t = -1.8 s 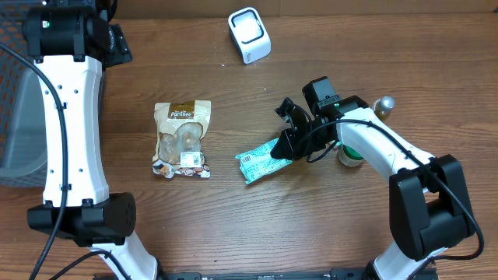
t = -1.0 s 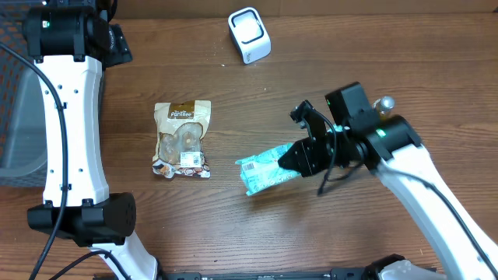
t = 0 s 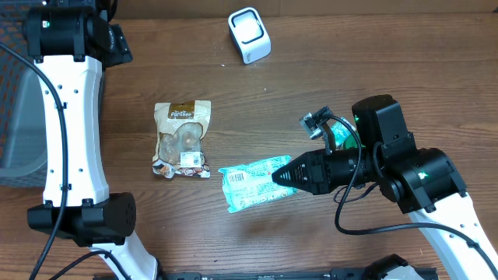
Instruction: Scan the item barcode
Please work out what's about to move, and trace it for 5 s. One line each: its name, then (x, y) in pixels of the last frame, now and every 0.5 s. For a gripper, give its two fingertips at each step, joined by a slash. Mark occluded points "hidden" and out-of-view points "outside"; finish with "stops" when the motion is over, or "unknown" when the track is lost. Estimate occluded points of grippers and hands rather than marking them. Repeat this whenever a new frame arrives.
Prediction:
teal plastic packet: (259, 184) (280, 156) (275, 151) (271, 144) (269, 136) (270, 119) (276, 92) (269, 75) (254, 68) hidden hidden
robot's right gripper: (277, 178)/(277, 178) (294, 154)/(294, 154) (286, 150)/(286, 150) (280, 141)/(280, 141) (278, 132)/(278, 132) (280, 115)/(280, 115) (292, 82)/(292, 82) (291, 63)/(292, 63) (264, 62)/(264, 62) (265, 58)/(265, 58) (255, 46)/(255, 46)

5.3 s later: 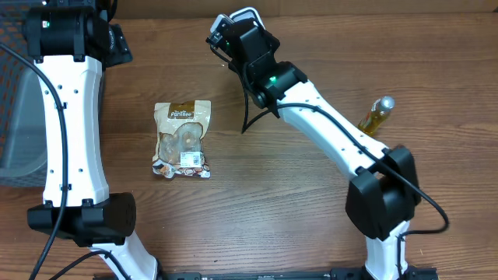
teal plastic packet: hidden (251, 17) (252, 23) (254, 28) (254, 31) hidden (286, 128) (294, 131) (300, 133) stops
robot's right gripper: (250, 38)/(250, 38) (254, 14)/(254, 14) (256, 16)/(256, 16) (258, 30)/(258, 29) (255, 39)/(255, 39) (263, 36)/(263, 36) (288, 104)/(288, 104) (300, 121)/(316, 120) (274, 113)/(302, 114) (219, 127)/(247, 122) (176, 138)/(199, 125)

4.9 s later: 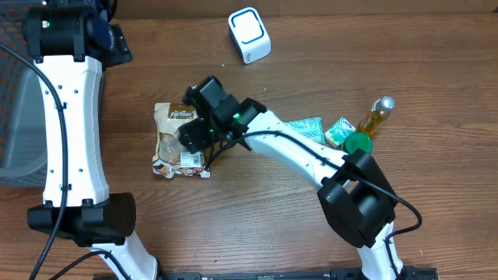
beige and brown snack pouch: (182, 139) (196, 146) (210, 153) (224, 159) stops
robot's right gripper: (183, 140)/(208, 127) (173, 141)/(194, 128) (204, 155)/(224, 146) (228, 158)/(247, 154) (253, 178)/(263, 176) (229, 190)/(242, 186) (212, 197)/(227, 191) (210, 174)/(236, 162) (227, 152)/(261, 141) (224, 147)/(258, 136) (223, 146)/(257, 135)

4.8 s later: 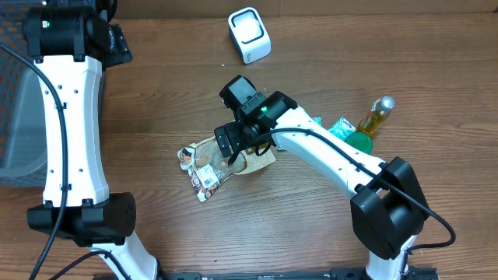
robot's left gripper: (60, 66)/(109, 53) (60, 66)/(109, 53) (60, 66)/(109, 53) (60, 66)/(109, 53) (60, 66)/(109, 53) (60, 66)/(109, 53) (60, 66)/(109, 53) (60, 66)/(109, 53) (60, 66)/(109, 53) (60, 66)/(109, 53) (91, 72)/(137, 57)

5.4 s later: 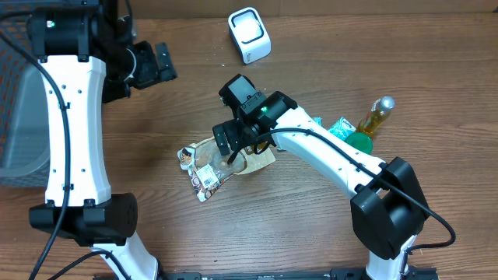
beige and brown snack pouch: (225, 159) (225, 159) (225, 158) (225, 158) (226, 157) (227, 156) (227, 156) (226, 156) (224, 152) (213, 155) (216, 153)
robot's left gripper: (135, 93)/(176, 76) (154, 118)/(190, 106) (189, 146)/(189, 146) (193, 161)/(193, 161) (194, 169)/(194, 169) (194, 168)/(195, 168) (200, 158)/(200, 158) (211, 165)/(211, 165) (207, 154)/(207, 154) (189, 132)/(190, 131) (180, 153)/(180, 153)
robot's right gripper: (221, 144)/(255, 133) (240, 130)/(274, 129) (245, 128)/(277, 127) (237, 139)/(266, 136) (226, 145)/(249, 141) (224, 141)/(249, 136) (223, 142)/(249, 136) (224, 140)/(252, 134) (232, 155)/(260, 152) (221, 174)/(246, 171) (218, 147)/(247, 145)

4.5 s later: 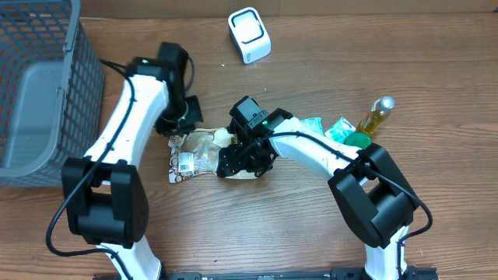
beige and brown snack pouch: (213, 155) (216, 153) (218, 151) (217, 152) (219, 154) (218, 155) (218, 155) (218, 156) (212, 155) (204, 154) (202, 154)
robot's left gripper: (189, 132)/(190, 131) (180, 153)/(180, 153) stops
robot's right gripper: (221, 174)/(246, 171) (218, 147)/(247, 145) (217, 142)/(248, 142) (212, 143)/(240, 145) (227, 129)/(259, 130) (220, 146)/(252, 145) (224, 144)/(253, 147) (225, 148)/(254, 152) (210, 146)/(237, 152) (206, 144)/(223, 149) (205, 145)/(219, 148)

